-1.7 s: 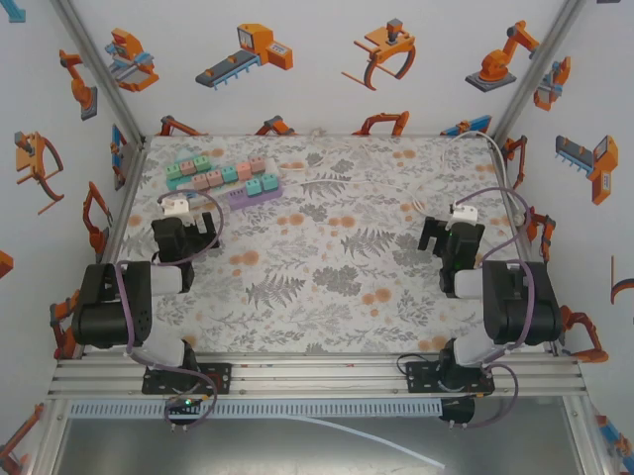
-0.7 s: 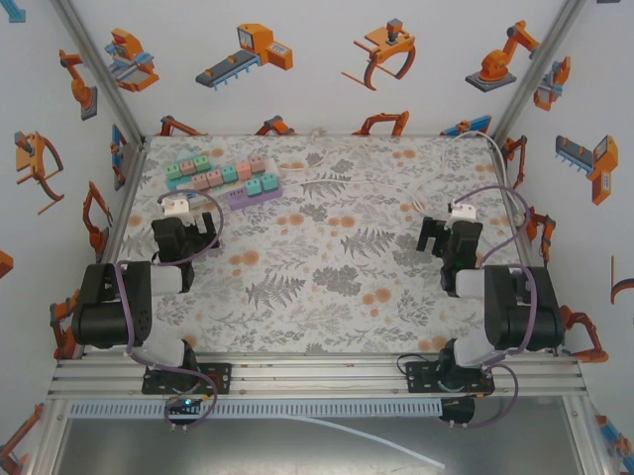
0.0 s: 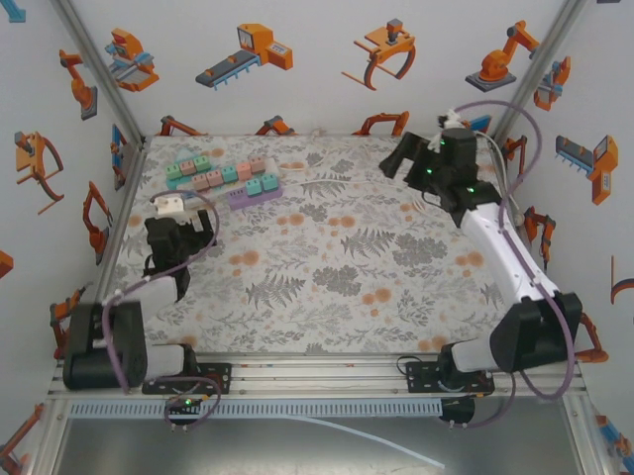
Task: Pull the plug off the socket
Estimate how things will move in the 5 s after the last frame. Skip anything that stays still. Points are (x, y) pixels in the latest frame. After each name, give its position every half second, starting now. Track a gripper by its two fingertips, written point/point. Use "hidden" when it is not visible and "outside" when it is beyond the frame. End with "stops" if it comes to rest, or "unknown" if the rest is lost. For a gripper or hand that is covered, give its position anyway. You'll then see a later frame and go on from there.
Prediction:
purple power strip: (255, 195) (255, 195) (255, 195) (254, 195) (254, 196) (283, 224) (306, 257) (316, 287) (317, 294) stops
teal plug: (269, 182) (269, 182) (269, 182) (269, 182) (267, 183) (298, 215) (323, 251) (334, 284) (334, 293) stops
teal plug: (253, 187) (253, 187) (253, 187) (252, 187) (252, 187) (281, 216) (305, 251) (314, 283) (314, 290) stops
robot's left gripper: (170, 217)/(204, 213) (177, 182)/(205, 164) (203, 197)/(215, 183) (213, 199)/(223, 187) (220, 197)/(226, 188) (243, 207)/(250, 200) (277, 254)/(286, 248) (282, 280)/(292, 276) (278, 287)/(289, 282) (276, 279)/(289, 274) (270, 266)/(289, 261)
robot's right gripper: (391, 148)/(419, 161) (304, 151)/(328, 162) (290, 156)/(302, 163) (288, 164)/(296, 171) (284, 171)/(291, 177) (305, 190)/(310, 193) (335, 235)/(342, 237) (344, 278)/(351, 280) (346, 262)/(359, 263) (336, 281)/(349, 262) (321, 294)/(324, 277)

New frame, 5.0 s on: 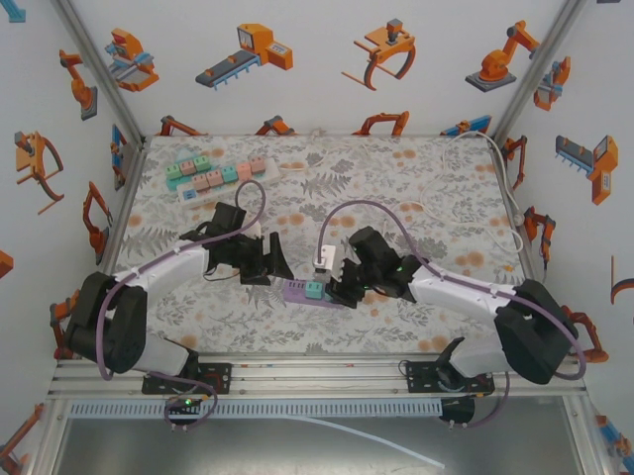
purple power strip: (315, 294) (310, 289) (305, 285) stops
teal plug: (333, 293) (327, 287) (322, 280) (321, 274) (345, 252) (360, 284) stops
teal plug: (314, 290) (309, 285) (303, 280) stops
robot's left gripper: (270, 266)/(289, 261) (272, 272)/(286, 266) (270, 270)/(282, 265) (269, 269)/(282, 265) (264, 262)/(278, 257) (277, 235)/(289, 236) (251, 257)/(277, 273) (238, 257)/(268, 272) (214, 246)/(246, 242) (233, 247)/(260, 238) (242, 253)/(265, 247)
robot's right gripper: (320, 294)/(324, 277) (307, 284)/(307, 274) (306, 280)/(306, 270) (303, 274)/(304, 264) (332, 234)/(338, 226) (361, 269)/(368, 269) (364, 268)/(370, 271) (363, 256)/(378, 262) (351, 227)/(371, 220) (294, 271)/(300, 248) (283, 282)/(284, 262)

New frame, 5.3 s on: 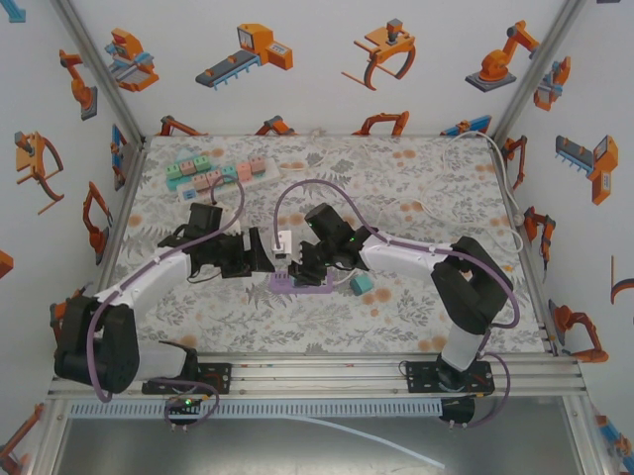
teal plug: (299, 279) (298, 277) (298, 276) (298, 275) (305, 265) (321, 241) (367, 240) (372, 253) (373, 260) stops
robot's left gripper: (250, 257)/(269, 253) (263, 258)/(275, 255) (269, 261)/(279, 259) (269, 260)/(279, 259) (270, 260)/(279, 259) (265, 246)/(281, 245) (261, 217)/(285, 223) (270, 223)/(291, 235) (260, 217)/(286, 226) (178, 155)/(210, 143) (178, 162)/(205, 146)
robot's right gripper: (284, 279)/(284, 266) (282, 277)/(283, 267) (281, 277)/(282, 267) (281, 275)/(282, 266) (281, 271)/(282, 261) (300, 230)/(306, 222) (375, 215)/(383, 217) (374, 234)/(382, 239) (382, 238)/(395, 245) (365, 175)/(387, 178) (356, 183)/(378, 183)

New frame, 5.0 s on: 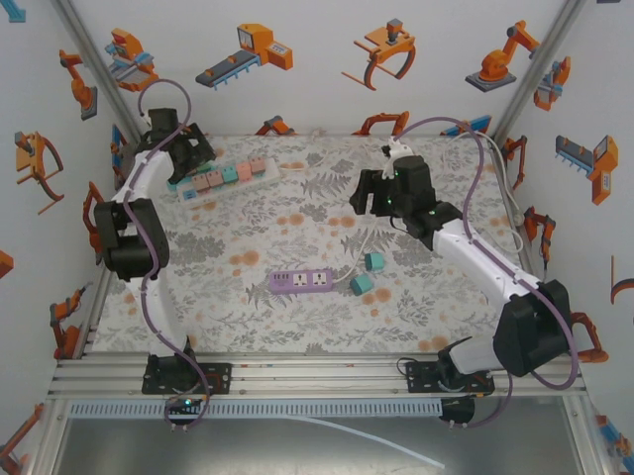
white power strip: (229, 183) (231, 183) (258, 201) (272, 222) (274, 233) stops
brownish pink plug: (258, 165) (260, 165) (289, 189) (305, 213) (308, 222) stops
salmon pink plug: (244, 171) (246, 171) (274, 193) (289, 216) (292, 225) stops
robot's left gripper: (177, 162)/(204, 145) (190, 168)/(209, 157) (218, 181)/(236, 172) (235, 213)/(254, 206) (228, 224)/(252, 213) (216, 218)/(243, 206) (201, 230)/(221, 217) (207, 241)/(219, 233) stops
robot's right gripper: (356, 183)/(378, 183) (358, 182)/(380, 182) (357, 183)/(379, 183) (351, 190)/(373, 184) (311, 209)/(318, 188) (295, 220)/(296, 200) (291, 221)/(291, 211) stops

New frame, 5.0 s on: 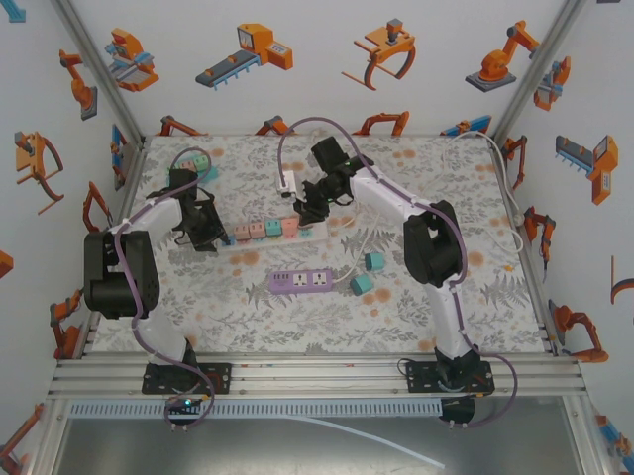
brownish pink plug: (306, 220) (325, 195) (365, 192) (383, 227) (378, 240) stops
robot's left gripper: (210, 237)/(222, 231) (200, 229)/(215, 221) (227, 179)/(248, 174) (286, 193)/(303, 216) (289, 191)/(306, 216) (291, 189)/(309, 213) (267, 187)/(293, 208) (190, 190)/(221, 180) (180, 217)/(209, 201) (193, 229)/(215, 217) (206, 236)/(218, 229)
robot's right gripper: (289, 219)/(288, 210) (305, 174)/(308, 165) (377, 164)/(385, 167) (387, 207)/(393, 212) (383, 218)/(389, 223) (379, 220)/(390, 228) (381, 209)/(397, 216) (300, 188)/(311, 169) (275, 229)/(275, 211) (275, 229)/(275, 220) (275, 230)/(275, 220)

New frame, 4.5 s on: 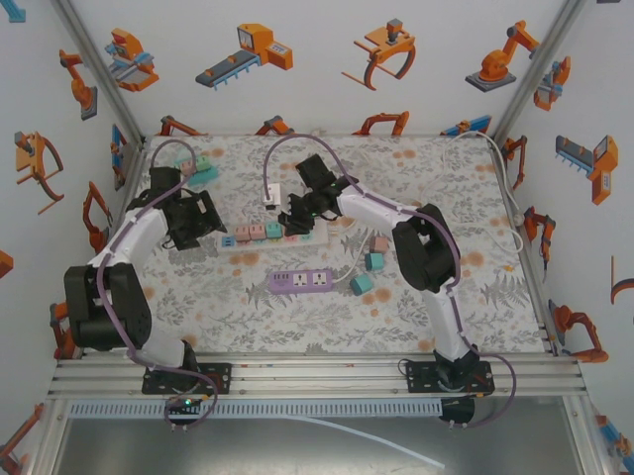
salmon pink plug: (290, 229) (290, 228) (290, 228) (290, 227) (289, 224) (287, 217) (288, 211) (336, 169) (382, 196) (395, 216) (380, 224)
robot's left gripper: (194, 229)/(215, 217) (206, 236)/(219, 229) (211, 236)/(222, 230) (209, 235)/(221, 230) (210, 236)/(223, 230) (210, 236)/(222, 231) (208, 236)/(222, 230) (234, 182)/(249, 180) (285, 177)/(302, 189) (289, 174)/(308, 193) (289, 173)/(308, 191)
robot's right gripper: (275, 230)/(275, 220) (275, 230)/(275, 220) (274, 228)/(275, 219) (273, 224)/(274, 215) (273, 226)/(274, 217) (269, 214)/(270, 204) (271, 193)/(275, 185) (336, 143)/(345, 143) (403, 175)/(410, 182) (407, 198)/(413, 205) (391, 206)/(396, 214)

